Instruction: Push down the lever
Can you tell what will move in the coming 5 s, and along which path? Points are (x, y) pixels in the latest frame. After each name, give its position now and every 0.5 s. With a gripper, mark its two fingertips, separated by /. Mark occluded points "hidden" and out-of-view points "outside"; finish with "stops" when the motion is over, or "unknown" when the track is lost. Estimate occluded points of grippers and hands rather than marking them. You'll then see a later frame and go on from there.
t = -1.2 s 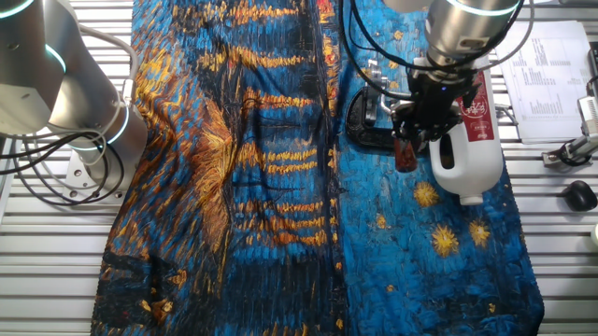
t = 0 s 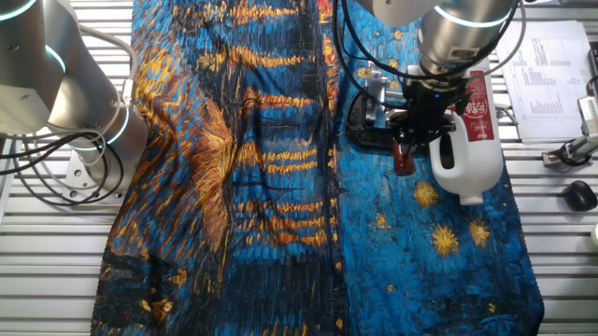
gripper: (402, 151)/(412, 151) (402, 151)/(412, 151) (402, 151)/(412, 151) (402, 151)/(412, 151) (403, 139)/(403, 139) (413, 140)/(413, 140) (414, 150)/(414, 150) (413, 152)/(413, 152) (412, 152)/(412, 152) (409, 154)/(413, 154) (402, 155)/(412, 155)

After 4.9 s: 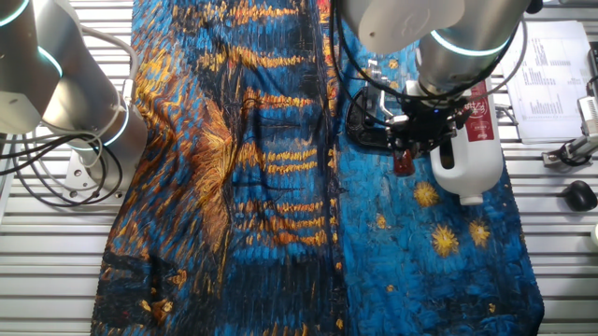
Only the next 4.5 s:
gripper: (403, 155)/(413, 155) (402, 154)/(412, 154) (399, 155)/(409, 154) (399, 154)/(408, 154) (399, 156)/(409, 156) (400, 156)/(408, 156) (407, 149)/(413, 149) (412, 129)/(420, 129) (419, 121)/(419, 121) (419, 120)/(419, 120)

